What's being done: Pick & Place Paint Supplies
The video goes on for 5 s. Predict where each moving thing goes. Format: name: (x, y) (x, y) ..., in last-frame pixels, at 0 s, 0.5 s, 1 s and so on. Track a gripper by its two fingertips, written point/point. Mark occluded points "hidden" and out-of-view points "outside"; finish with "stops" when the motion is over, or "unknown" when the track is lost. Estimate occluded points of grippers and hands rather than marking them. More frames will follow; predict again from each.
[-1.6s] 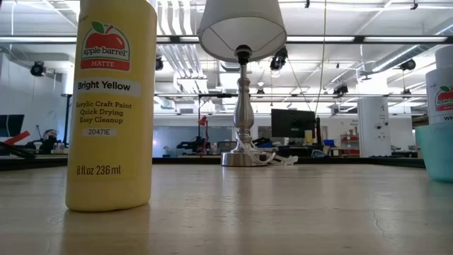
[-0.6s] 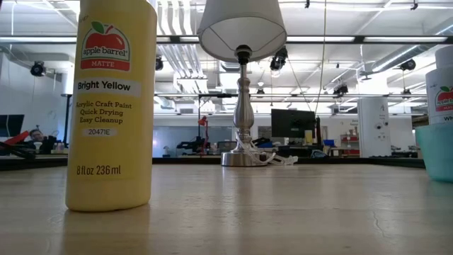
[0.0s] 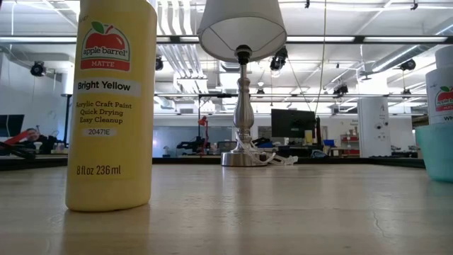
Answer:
left gripper: outside outside outside outside outside outside outside (0, 50)/(29, 57) (0, 119)/(41, 123) (1, 113)/(59, 123) (0, 138)/(62, 130)

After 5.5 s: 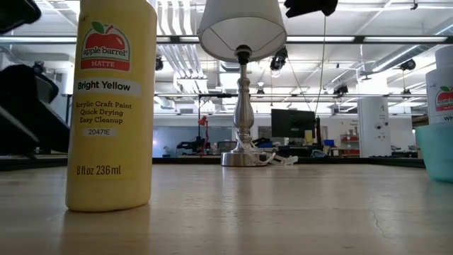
yellow paint bottle: (112, 101) (112, 101) (112, 101) (128, 101) (141, 101) (153, 100) (161, 95) (165, 87) (169, 88) (169, 90) (171, 92)
left gripper: (34, 147)/(82, 146) (77, 174)/(111, 154) (102, 166)/(129, 150) (119, 166)/(142, 150) (135, 184)/(153, 163) (150, 202)/(165, 176) (160, 202)/(173, 177) (165, 188)/(177, 169) (169, 187)/(180, 169) (169, 189)/(180, 171) (170, 191)/(182, 173)
right gripper: (285, 4)/(288, 14) (284, 4)/(287, 15) (284, 4)/(287, 16) (283, 3)/(286, 16) (284, 5)/(286, 17) (285, 8)/(287, 19) (276, 9)/(287, 23) (260, 9)/(287, 28) (228, 0)/(250, 8) (218, 0)/(241, 14) (220, 0)/(245, 14)

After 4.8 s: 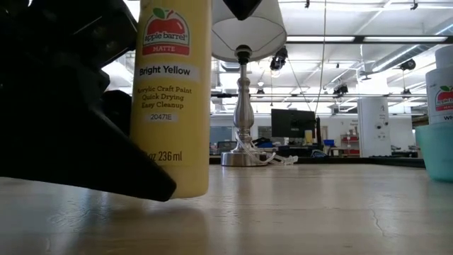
yellow paint bottle: (172, 92) (171, 93) (170, 95) (171, 94) (180, 79) (206, 55) (205, 57) (227, 52) hidden hidden hidden
left gripper: (171, 191)/(183, 172) (169, 193)/(180, 174) (166, 196)/(179, 176) (167, 195)/(179, 175) (178, 180)/(191, 164) (216, 149)/(220, 140) (216, 149)/(220, 141) (208, 131)/(209, 121) (195, 111)/(194, 104) (189, 101)/(190, 104) (183, 91)/(186, 103)
right gripper: (218, 0)/(241, 17) (223, 0)/(251, 8) (222, 0)/(246, 6) (220, 0)/(244, 8) (221, 0)/(243, 8) (232, 0)/(245, 2) (232, 0)/(244, 3) outside outside outside outside

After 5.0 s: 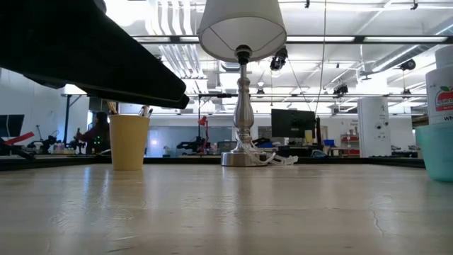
left gripper: (183, 91)/(186, 103) (183, 91)/(186, 103) (189, 91)/(190, 103) (191, 91)/(191, 103) (192, 91)/(192, 103) (193, 91)/(192, 103) (193, 91)/(192, 104) (189, 98)/(192, 105) (182, 112)/(191, 107) (182, 120)/(193, 107) (183, 121)/(194, 107)

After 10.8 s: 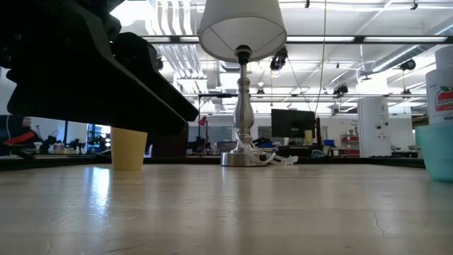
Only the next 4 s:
left gripper: (182, 127)/(195, 115) (182, 127)/(195, 115) (183, 127)/(195, 115) (183, 127)/(195, 115) (181, 129)/(195, 116) (177, 131)/(195, 119) (176, 132)/(194, 120) stops

